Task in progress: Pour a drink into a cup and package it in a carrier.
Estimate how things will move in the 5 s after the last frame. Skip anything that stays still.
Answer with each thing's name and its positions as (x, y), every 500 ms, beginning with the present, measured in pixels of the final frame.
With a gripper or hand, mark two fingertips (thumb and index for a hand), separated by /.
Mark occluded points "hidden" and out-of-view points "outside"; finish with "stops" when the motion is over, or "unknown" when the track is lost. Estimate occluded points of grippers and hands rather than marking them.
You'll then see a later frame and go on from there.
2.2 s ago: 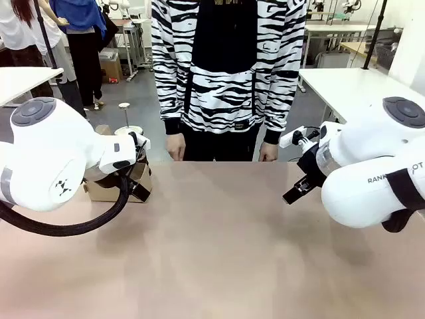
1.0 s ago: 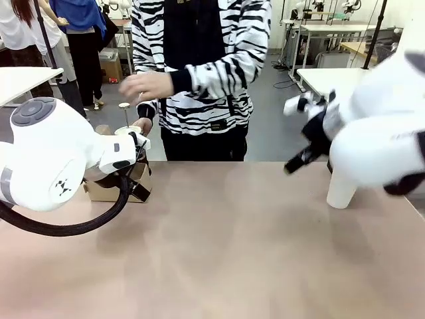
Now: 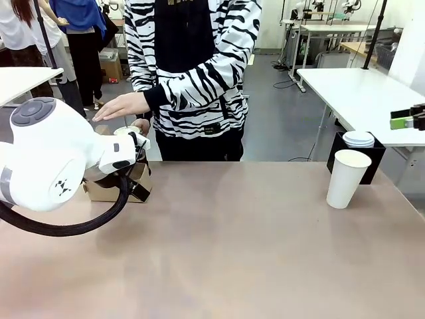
white paper cup: (347, 179) (347, 179) (347, 179) (347, 179) (347, 179) (346, 178) (344, 178) (342, 177) (341, 176) (341, 175) (332, 164)
glass French press: (132, 152) (132, 152) (132, 152) (133, 152) (136, 152) (146, 145) (163, 134) (179, 122) (191, 112) (198, 104) (195, 102)
hand on the left: (133, 128)/(136, 134) (133, 129)/(136, 135) (133, 130)/(136, 137) (134, 132)/(137, 138) (136, 132)/(139, 138) (144, 124)/(146, 132) (155, 111)/(156, 121) (167, 98)/(166, 110) (182, 86)/(179, 98) (188, 77)/(185, 90) (184, 75)/(183, 87)
hand on the right: (106, 119)/(93, 120) (110, 124)/(98, 123) (114, 129)/(104, 126) (118, 133)/(109, 129) (125, 134)/(113, 132) (139, 125)/(128, 125) (159, 108)/(151, 111) (178, 92)/(173, 97) (193, 82)/(185, 83) (201, 71)/(193, 70) (199, 70)/(191, 67)
robot's right gripper: (388, 116)/(388, 123) (384, 119)/(384, 126) (399, 142)/(401, 150) (389, 165)/(391, 179) (371, 168)/(373, 184) (370, 170)/(372, 185) (354, 177)/(355, 191) (342, 173)/(341, 187) (329, 171)/(328, 183) (328, 171)/(327, 181) (325, 157)/(323, 168)

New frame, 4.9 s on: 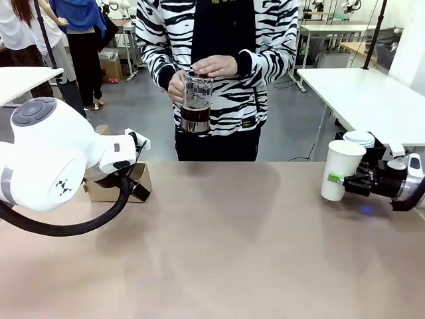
white paper cup: (341, 169) (296, 142) (282, 139) (275, 143) (268, 147) stops
glass French press: (196, 102) (193, 101) (202, 103) (215, 105) (228, 107) (237, 114) (240, 117) stops
hand on the left: (185, 75)/(184, 88) (181, 74)/(181, 86) (191, 77)/(191, 89) (205, 81)/(204, 93) (218, 84)/(218, 96) (234, 90)/(231, 102) (244, 92)/(238, 103) (248, 93)/(242, 104) (251, 94)/(245, 105) (253, 93)/(247, 103) (255, 93)/(248, 102)
hand on the right: (199, 70)/(191, 68) (197, 69)/(189, 66) (205, 70)/(202, 70) (216, 72)/(220, 76) (228, 73)/(237, 81) (239, 82)/(255, 92) (245, 85)/(262, 97) (246, 86)/(264, 99) (248, 87)/(267, 102) stops
robot's right gripper: (328, 163)/(327, 175) (287, 135)/(282, 143) (262, 141)/(256, 148) (260, 145)/(253, 152) stops

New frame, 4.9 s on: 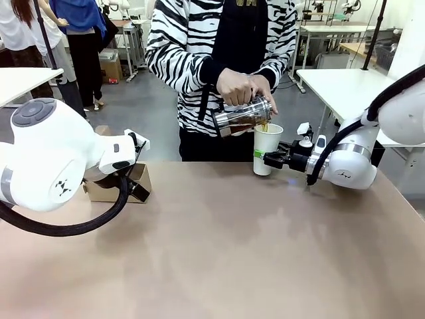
glass French press: (242, 117) (241, 117) (238, 120) (232, 121) (173, 133) (151, 142) (129, 152) stops
hand on the left: (255, 93)/(248, 102) (253, 93)/(247, 102) (245, 94)/(239, 105) (221, 101)/(220, 112) (167, 105)/(163, 118) (150, 116)/(150, 126) (133, 126)/(136, 134) (154, 133)/(149, 138) (183, 147)/(178, 153) (211, 157)/(208, 163) (240, 150)/(242, 156)
hand on the right: (250, 87)/(269, 102) (248, 86)/(268, 101) (242, 86)/(260, 100) (221, 89)/(230, 93) (173, 101)/(166, 106) (154, 113)/(145, 117) (135, 124)/(124, 127) (206, 122)/(203, 122) (276, 121)/(284, 119) (336, 123)/(351, 120) (352, 134)/(364, 140)

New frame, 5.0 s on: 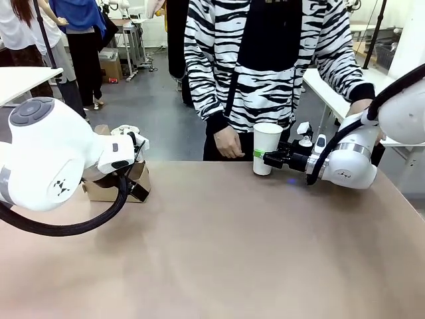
white paper cup: (266, 148) (266, 148) (266, 148) (266, 148) (266, 148) (266, 148) (266, 148) (266, 149) (266, 149) (278, 123) (294, 91)
glass French press: (129, 152) (129, 152) (129, 152) (129, 152) (129, 152) (129, 152) (129, 152) (129, 152) (129, 152) (166, 144) (212, 136)
white plastic lid: hidden (303, 83) (290, 99) (267, 126) (268, 127) (267, 127) (267, 127) (267, 128) (267, 128) (281, 97) (300, 58)
hand on the left: (240, 150)/(242, 156) (245, 160)/(250, 166) (250, 164)/(255, 172) (255, 166)/(256, 174) (255, 166)/(256, 174) (254, 163)/(254, 173) (237, 159)/(237, 168) (215, 154)/(217, 163) (172, 150)/(171, 157) (184, 139)/(180, 146) (217, 126)/(214, 134)
hand on the right: (352, 134)/(364, 140) (313, 91)/(320, 99) (280, 96)/(287, 102) (250, 131)/(262, 134) (251, 130)/(261, 137) (253, 125)/(266, 132) (262, 128)/(274, 133) (273, 133)/(282, 137) (278, 138)/(284, 143) outside outside
robot's right gripper: (260, 145)/(253, 152) (260, 145)/(253, 152) (260, 145)/(254, 152) (260, 144)/(254, 152) (261, 145)/(254, 152) (260, 145)/(254, 152) (260, 145)/(253, 153) (260, 145)/(253, 153) (260, 145)/(253, 153) (260, 145)/(253, 153) (270, 114)/(264, 122)

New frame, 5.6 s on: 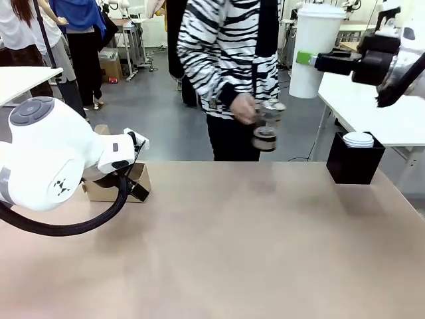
white paper cup: (313, 52) (321, 44) stops
glass French press: (268, 125) (329, 98) (359, 81) (371, 76) (372, 70) stops
white plastic lid: (321, 11) (330, 1) stops
hand on the left: (257, 110)/(254, 120) outside outside outside outside outside outside outside outside (250, 110)/(246, 116) (209, 116)/(205, 121)
hand on the right: outside (316, 99)/(313, 104) (355, 79)/(351, 88) (364, 75)/(362, 84) outside outside outside outside outside (299, 102)/(302, 107) (282, 112)/(283, 117)
robot's left gripper: (146, 199)/(124, 184) (146, 199)/(124, 184) (146, 199)/(124, 184) (146, 196)/(123, 182) (129, 146)/(98, 138) (120, 119)/(87, 115) (121, 127)/(89, 125) (117, 136)/(99, 134) (115, 138)/(102, 137) (109, 138)/(109, 138) (111, 135)/(111, 135)
robot's right gripper: (299, 53)/(296, 57) (305, 46)/(303, 49) stops

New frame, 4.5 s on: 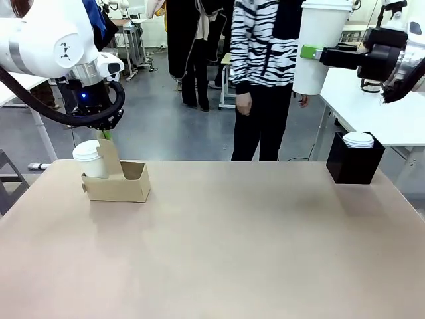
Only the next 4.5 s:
white paper cup: (319, 46) (319, 46) (319, 46) (319, 46) (319, 46) (319, 46) (319, 46) (311, 55) (274, 87) (247, 113)
white plastic lid: (327, 3) (327, 3) (327, 3) (327, 3) (327, 3) (327, 3) (327, 3) (318, 14) (276, 51) (247, 81)
cardboard cup carrier: (116, 174) (118, 170) (135, 152) (176, 173) (201, 195) (209, 204) stops
white paper cup with lid: (94, 167) (96, 163) (111, 144) (153, 163) (180, 186) (188, 195) stops
hand on the left: (250, 110)/(246, 116) (209, 116)/(205, 121) (212, 117)/(210, 122) (219, 127)/(218, 132) outside (187, 152)/(186, 158) (183, 157)/(180, 161) (179, 158)/(176, 162) (185, 156)/(182, 161) (199, 149)/(196, 155)
hand on the right: (299, 102)/(302, 107) (282, 112)/(283, 117) (280, 122)/(284, 126) (289, 134)/(291, 139) (280, 140)/(283, 145) (267, 143)/(270, 148) (264, 142)/(267, 146) (262, 144)/(265, 148) (266, 148)/(269, 152) (271, 149)/(275, 153)
robot's left gripper: (109, 138)/(109, 138) (111, 135)/(111, 135) (127, 111)/(126, 111) (172, 127)/(171, 127) (201, 153)/(201, 153) (211, 165)/(210, 165) (213, 164)/(211, 164) (220, 162)/(207, 161) (202, 144)/(172, 139) (129, 153)/(112, 137)
robot's right gripper: (303, 47)/(301, 50) (303, 48)/(301, 50) (303, 47)/(301, 50) (304, 47)/(301, 50) (304, 47)/(301, 50) (304, 47)/(301, 50) (304, 47)/(301, 50) (302, 50)/(300, 52) (251, 98)/(251, 102) (229, 115)/(234, 125)

